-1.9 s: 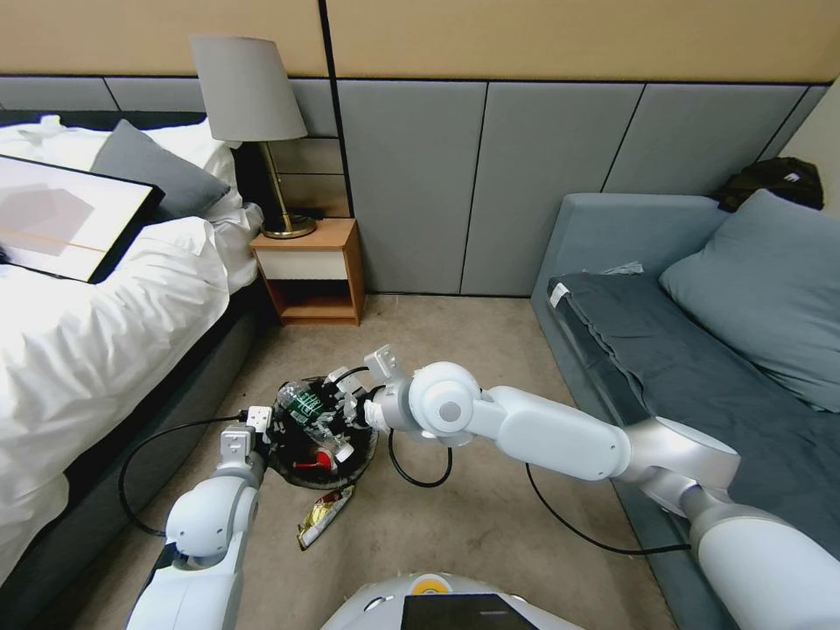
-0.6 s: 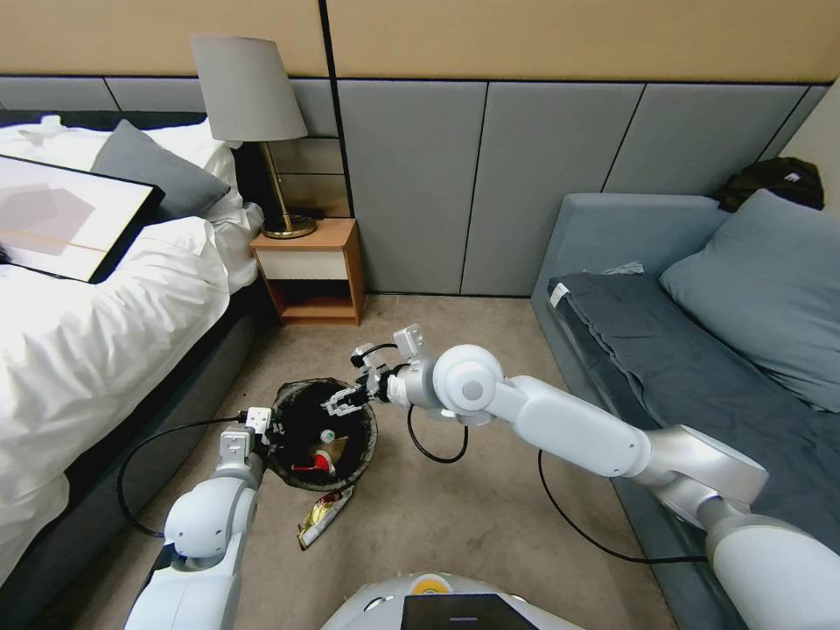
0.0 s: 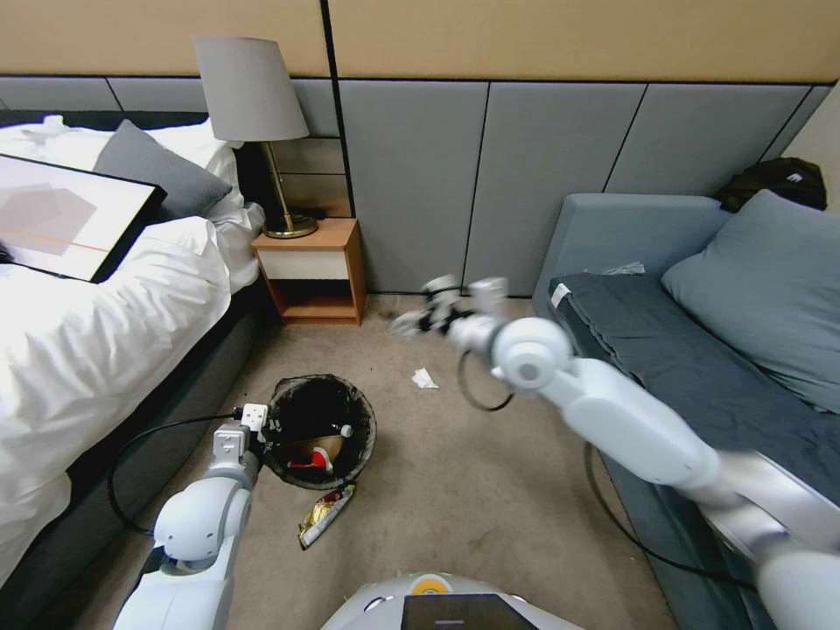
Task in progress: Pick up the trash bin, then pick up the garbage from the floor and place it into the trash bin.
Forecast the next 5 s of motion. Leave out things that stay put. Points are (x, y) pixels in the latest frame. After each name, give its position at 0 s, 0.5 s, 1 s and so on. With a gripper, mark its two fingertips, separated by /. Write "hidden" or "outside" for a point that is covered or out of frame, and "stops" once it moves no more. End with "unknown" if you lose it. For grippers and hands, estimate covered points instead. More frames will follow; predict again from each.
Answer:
crumpled white tissue: (424, 379) (424, 379) (424, 379) (424, 379) (425, 391) (426, 406) (427, 417) (427, 419) (427, 419) (427, 420) (427, 429)
robot's right gripper: (431, 298)/(392, 310) (585, 302)/(538, 308) (589, 364)/(541, 365) (573, 372)/(528, 373) (568, 367)/(524, 369) (567, 365)/(523, 367) (568, 364)/(524, 366) (565, 367)/(521, 369) stops

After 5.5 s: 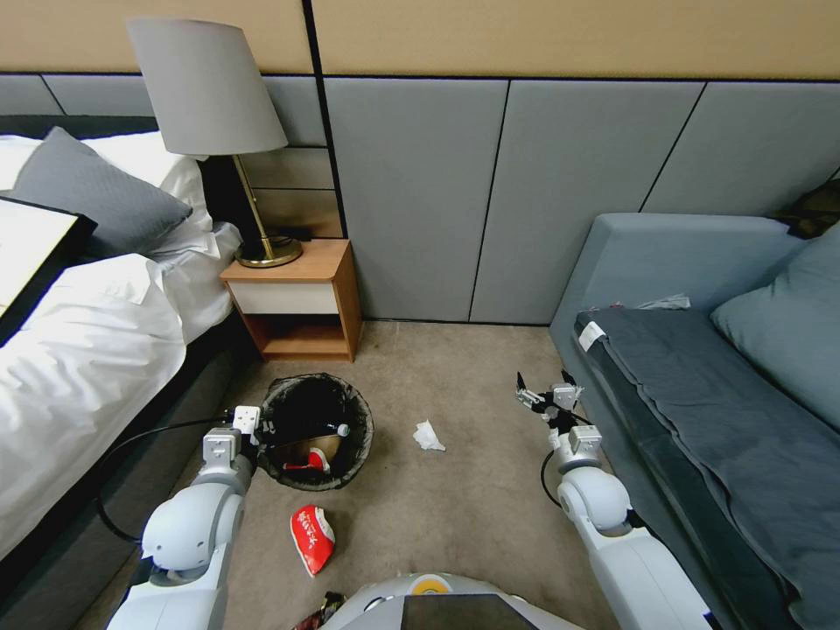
crumpled white tissue: (428, 437) (429, 446) (428, 456) (429, 461) stops
yellow snack wrapper: hidden (333, 479) (330, 487) (327, 495) stops
robot's right gripper: (560, 371)/(518, 374) (559, 371)/(517, 374) (559, 372)/(517, 375) (556, 371)/(514, 375) (511, 371)/(478, 381) (464, 389)/(437, 399) (446, 419)/(419, 430) (445, 434)/(417, 445) (455, 451)/(426, 460) (456, 456)/(428, 467) (448, 457)/(421, 470)

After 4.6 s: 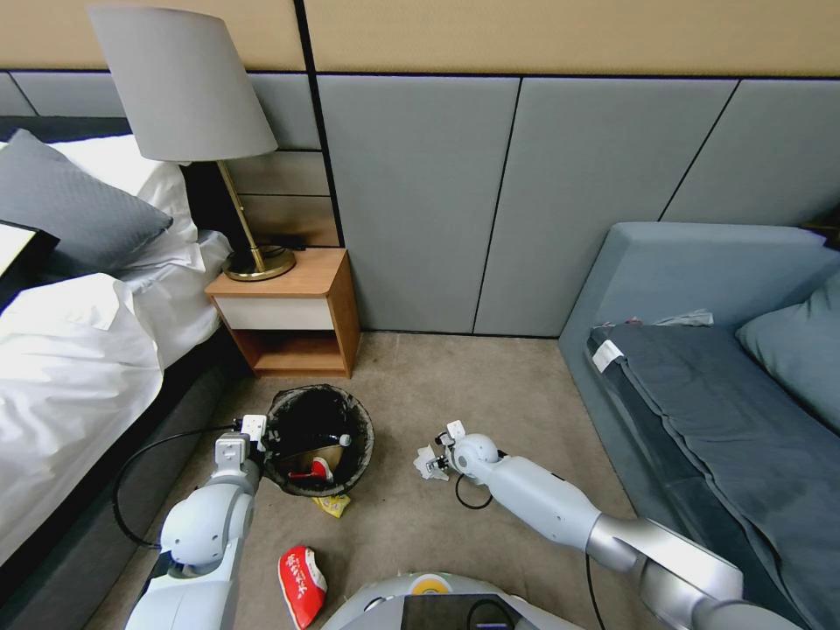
crumpled white tissue: (429, 463) (429, 463) (429, 463) (429, 463) (429, 463) (428, 463) (427, 458) (427, 455) (435, 431) (436, 369) (396, 332)
robot's right gripper: (456, 456)/(427, 467) (447, 457)/(419, 470) (449, 461)/(422, 475) (446, 464)/(423, 476) (438, 467)/(423, 475) (438, 466)/(424, 474) (433, 463)/(428, 466) (431, 464)/(430, 464) (442, 440)/(442, 440) (449, 380)/(448, 380) (384, 327)/(384, 327)

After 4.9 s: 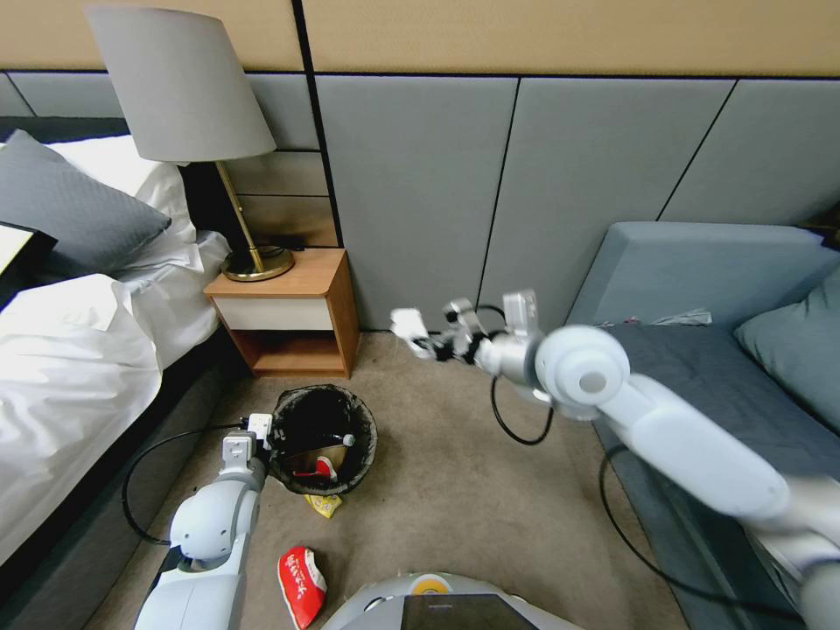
crumpled white tissue: (408, 326) (347, 359) (300, 394) (301, 409) (322, 441) (331, 453) (335, 455) (336, 450) stops
robot's right gripper: (405, 336)/(405, 336) (333, 340)/(333, 340) (311, 411)/(311, 411) (309, 424)/(309, 424) (323, 412)/(303, 424) (343, 399)/(305, 423) (375, 344)/(336, 362) (545, 244)/(499, 254) (619, 340)/(567, 344) (604, 372)/(556, 372) (591, 375)/(545, 376)

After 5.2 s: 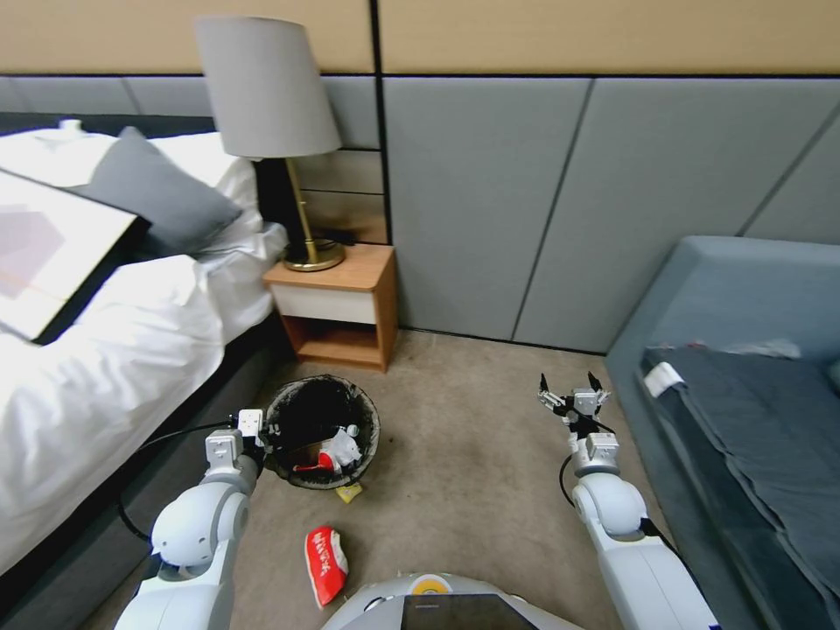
yellow snack wrapper: (343, 482) (387, 463) (426, 457) (449, 458) stops
robot's right gripper: (586, 374)/(541, 375) (584, 374)/(539, 376) (579, 374)/(534, 376) (568, 373)/(525, 377) (505, 375)/(473, 383) (488, 396)/(459, 402) (463, 418)/(436, 424) (451, 432)/(424, 440) (471, 440)/(444, 448) (460, 445)/(442, 451) (453, 449)/(450, 449)

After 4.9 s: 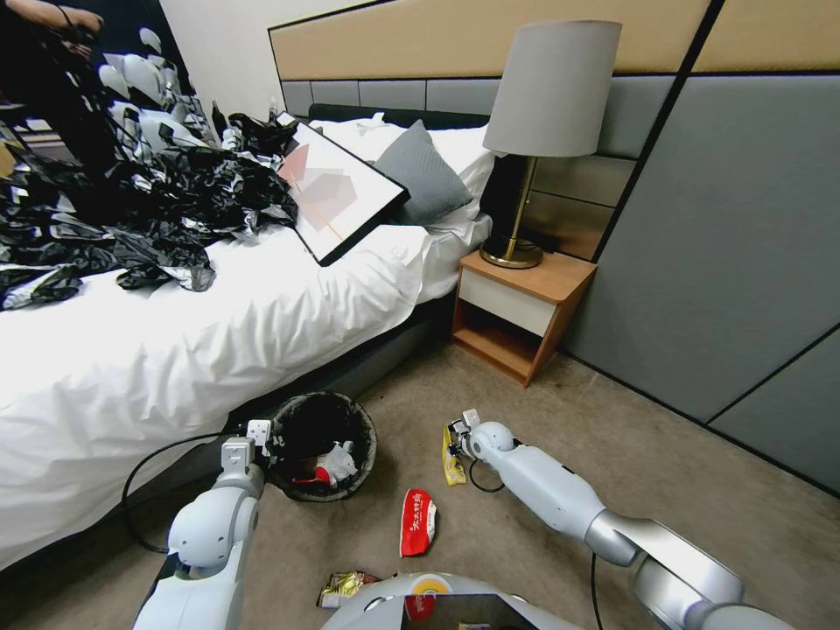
yellow snack wrapper: (451, 458) (456, 455) (458, 437) (459, 377) (425, 324) (329, 329) (307, 396) (310, 421) (321, 445) (328, 459) (328, 457)
robot's right gripper: (454, 448)/(448, 450) (451, 448)/(451, 448) (457, 432)/(457, 432) (467, 359)/(467, 359) (401, 286)/(401, 286) (325, 318)/(325, 318) (301, 389)/(301, 389) (305, 409)/(303, 410) (320, 403)/(298, 417) (331, 393)/(292, 417) (416, 248)/(374, 260)

